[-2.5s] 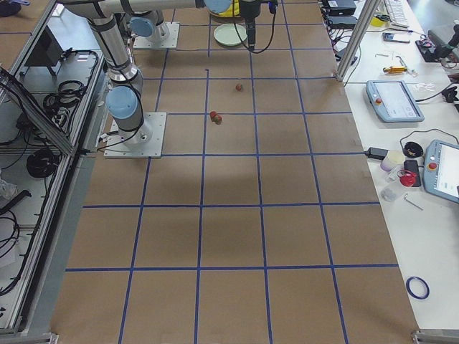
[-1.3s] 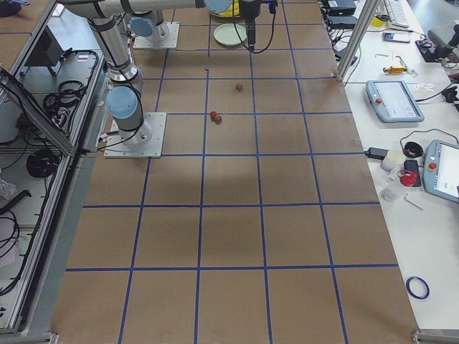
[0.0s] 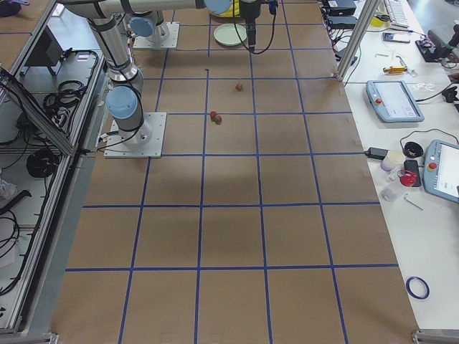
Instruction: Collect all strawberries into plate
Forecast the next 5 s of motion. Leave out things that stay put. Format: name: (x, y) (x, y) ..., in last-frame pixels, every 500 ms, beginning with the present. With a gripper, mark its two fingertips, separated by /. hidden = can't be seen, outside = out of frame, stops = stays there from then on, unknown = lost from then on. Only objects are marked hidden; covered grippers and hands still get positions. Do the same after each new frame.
dark red strawberry: (218, 120) (218, 120) (218, 120) (218, 120) (218, 120) (219, 119) (221, 119) (229, 115) (230, 95) (232, 74) (234, 66)
robot's right gripper: (250, 37)/(252, 50) (249, 57)/(248, 71) (242, 84)/(234, 95) (234, 104)/(223, 114) (226, 110)/(214, 120) (222, 113)/(211, 122) (220, 116)/(214, 122) (232, 114)/(228, 118) (244, 89)/(241, 94) (237, 63)/(237, 68) (230, 62)/(231, 67)

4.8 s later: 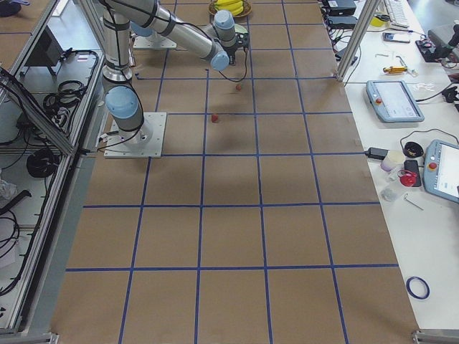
red strawberry: (214, 118) (214, 118) (214, 118) (214, 118) (214, 118) (214, 118) (214, 118) (218, 106) (222, 91) (226, 76) (228, 73)
robot's right gripper: (233, 59)/(233, 65) (230, 64)/(230, 69) (231, 63)/(233, 76) (231, 87)/(230, 99) (224, 105)/(224, 118) (213, 111)/(214, 124) (212, 114)/(212, 123) (222, 108)/(222, 113) (227, 81)/(226, 86) (226, 69)/(226, 74) (226, 68)/(225, 76)

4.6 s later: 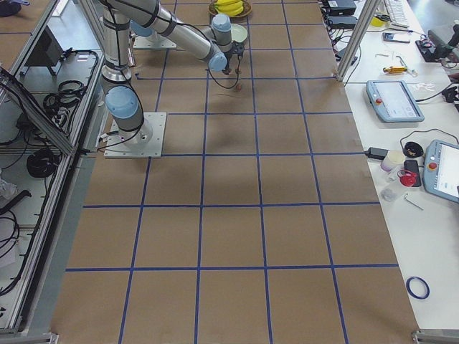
robot's right gripper: (226, 69)/(226, 74) (227, 66)/(225, 77) (230, 72)/(228, 83) (237, 79)/(233, 89) (242, 82)/(239, 92) (239, 85)/(236, 92) (242, 82)/(241, 86) (242, 66)/(241, 71) (233, 55)/(233, 60) (231, 55)/(229, 65) (239, 49)/(237, 63)

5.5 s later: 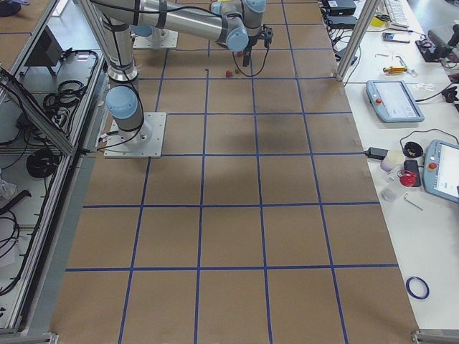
robot's left gripper: outside outside outside outside outside outside outside outside (238, 9)/(239, 19) (237, 35)/(238, 45) (238, 45)/(238, 55)
robot's right gripper: (251, 47)/(250, 62) (256, 42)/(255, 56) (261, 42)/(261, 55) (260, 40)/(260, 53) (255, 36)/(257, 49) (251, 35)/(253, 48) stops

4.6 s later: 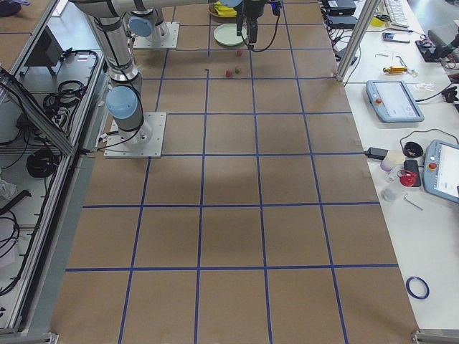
dark red strawberry: (237, 70) (237, 70) (237, 70) (237, 70) (237, 70) (237, 70) (237, 70) (237, 70) (238, 69) (239, 67) (238, 56)
dark red strawberry: (239, 53) (239, 53) (239, 53) (241, 50) (235, 46) (228, 43) (222, 39) stops
robot's left gripper: (238, 38)/(238, 48) (238, 46)/(238, 56) (240, 49)/(240, 56) (239, 48)/(239, 52) (236, 31)/(236, 35) (228, 32)/(228, 38) (233, 36)/(237, 47) (234, 55)/(242, 62) (233, 64)/(241, 71) (235, 68)/(238, 70) (237, 50)/(240, 54)

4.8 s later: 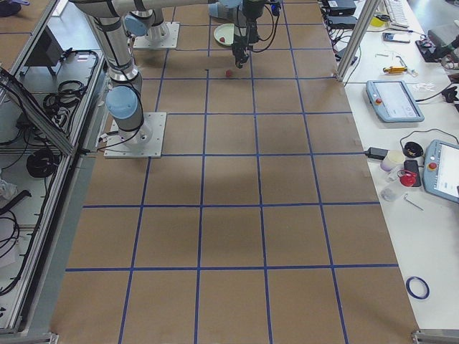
red strawberry: (229, 74) (229, 74) (229, 74) (229, 74) (229, 74) (229, 74) (230, 71) (233, 65) (235, 49) (234, 40) (232, 39)
dark red strawberry: (240, 66) (237, 45) (235, 31) hidden hidden hidden hidden hidden hidden hidden hidden
robot's left gripper: (237, 62)/(240, 65) (236, 38)/(237, 42) (228, 27)/(229, 31) (223, 27)/(225, 33) (229, 36)/(235, 46) (229, 59)/(236, 66) (225, 69)/(229, 75) (229, 67)/(231, 70) (232, 42)/(234, 45) (227, 29)/(228, 33) (234, 16)/(236, 26)

